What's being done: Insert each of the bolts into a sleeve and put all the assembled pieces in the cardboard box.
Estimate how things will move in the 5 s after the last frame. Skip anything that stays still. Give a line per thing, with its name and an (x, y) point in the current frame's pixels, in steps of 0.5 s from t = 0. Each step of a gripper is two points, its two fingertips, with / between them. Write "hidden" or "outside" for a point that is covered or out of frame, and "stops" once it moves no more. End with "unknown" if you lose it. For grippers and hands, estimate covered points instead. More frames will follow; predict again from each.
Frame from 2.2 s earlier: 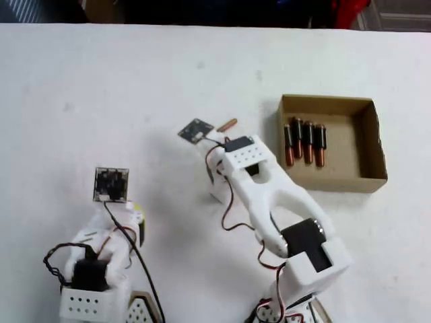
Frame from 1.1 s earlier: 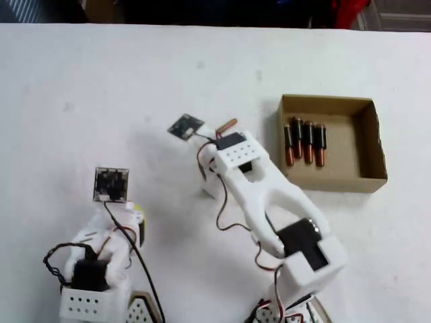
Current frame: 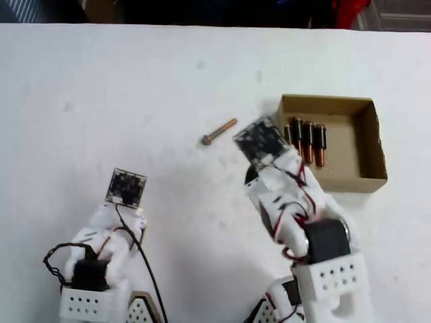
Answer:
black sleeve: hidden hidden (264, 152) (267, 158) (268, 164) (264, 166) (262, 168) (262, 170) (263, 170) stops
left gripper: (113, 213)/(121, 215) (113, 212)/(121, 214) (113, 206)/(121, 209) (114, 196)/(121, 200) (114, 184)/(121, 188) (109, 166)/(116, 170) (125, 151)/(131, 156) (162, 138)/(168, 144) (186, 127)/(191, 136) (197, 125)/(202, 136) (205, 125)/(210, 138)
right gripper: (254, 161)/(265, 153) (258, 156)/(271, 152) (256, 155)/(271, 153) (258, 160)/(273, 157) (258, 164)/(274, 162) (255, 167)/(270, 165) (252, 169)/(268, 167) (252, 170)/(268, 168) (253, 171)/(269, 169) stops

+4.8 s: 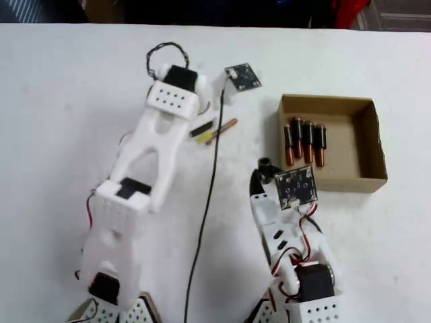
copper bolt: (220, 132) (220, 132) (220, 132) (218, 133) (217, 135) (216, 136) hidden hidden hidden (207, 101) (194, 126)
left gripper: (203, 123)/(208, 137) (207, 126)/(213, 139) (212, 129)/(218, 141) (212, 131)/(218, 141) (213, 132)/(217, 140) (213, 133)/(216, 140) (211, 115)/(214, 122) (209, 102)/(213, 109) (206, 97)/(210, 104) (200, 100)/(203, 107) (185, 125)/(189, 132)

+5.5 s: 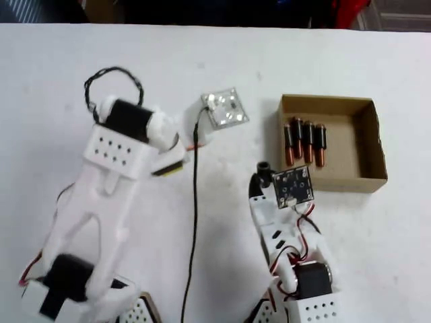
left gripper: (171, 151)/(174, 158) (170, 172)/(174, 179) (166, 175)/(169, 183) (163, 179)/(166, 186) (162, 183)/(165, 191) (161, 188)/(164, 195) (161, 189)/(163, 196) (161, 189)/(163, 196) (162, 189)/(162, 196) (162, 188)/(162, 199) (161, 187)/(161, 200)

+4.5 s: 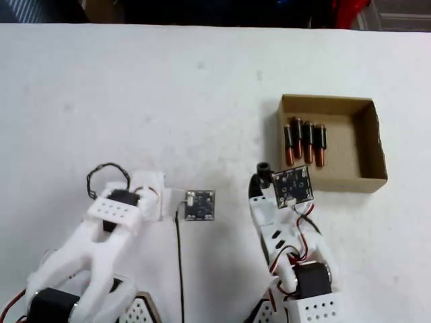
left gripper: (162, 188)/(162, 199) (161, 187)/(161, 200) (155, 172)/(160, 185) (149, 182)/(157, 195) (145, 190)/(157, 203) (144, 190)/(159, 199) (139, 195)/(157, 200) (139, 196)/(157, 198) (143, 193)/(160, 192) (148, 191)/(164, 186) (152, 194)/(168, 188)

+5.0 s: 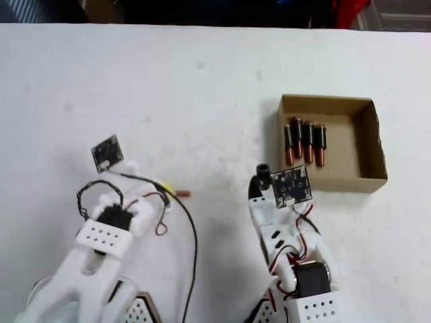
left gripper: (152, 194)/(168, 188) (150, 194)/(163, 186) (149, 193)/(162, 185) (143, 184)/(158, 175) (144, 175)/(161, 166) (148, 176)/(162, 167) (152, 187)/(165, 177) (154, 193)/(167, 184) (154, 196)/(166, 187) stops

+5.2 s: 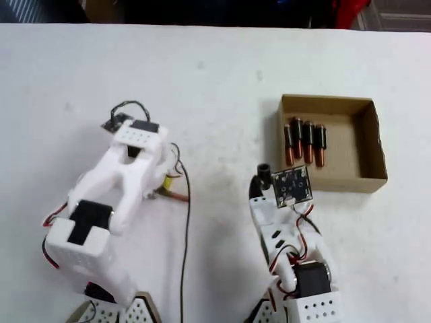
copper bolt: (167, 193) (165, 199) (158, 192) (159, 189) (163, 189) (165, 188) (165, 188) (167, 187) (167, 167) (166, 142) (166, 127)
black sleeve: (264, 176) (264, 176) (264, 178) (264, 178) (264, 178) (264, 178) (264, 178) (264, 178) (252, 175) (237, 171) (228, 169)
left gripper: (153, 196)/(165, 188) (154, 195)/(164, 189) (152, 184)/(162, 183) (154, 181)/(164, 181) (159, 180)/(169, 181) (159, 180)/(170, 181) (160, 180)/(170, 181) (162, 178)/(171, 179) (162, 164)/(171, 166) (162, 148)/(172, 150) (162, 138)/(172, 140)
right gripper: (256, 176)/(271, 175) (256, 176)/(271, 175) (255, 178)/(270, 176) (255, 178)/(270, 176) (255, 178)/(270, 176) (255, 178)/(270, 176) (255, 178)/(270, 176) (255, 178)/(270, 176) (243, 175)/(258, 173) (228, 173)/(243, 169) (220, 171)/(234, 166)

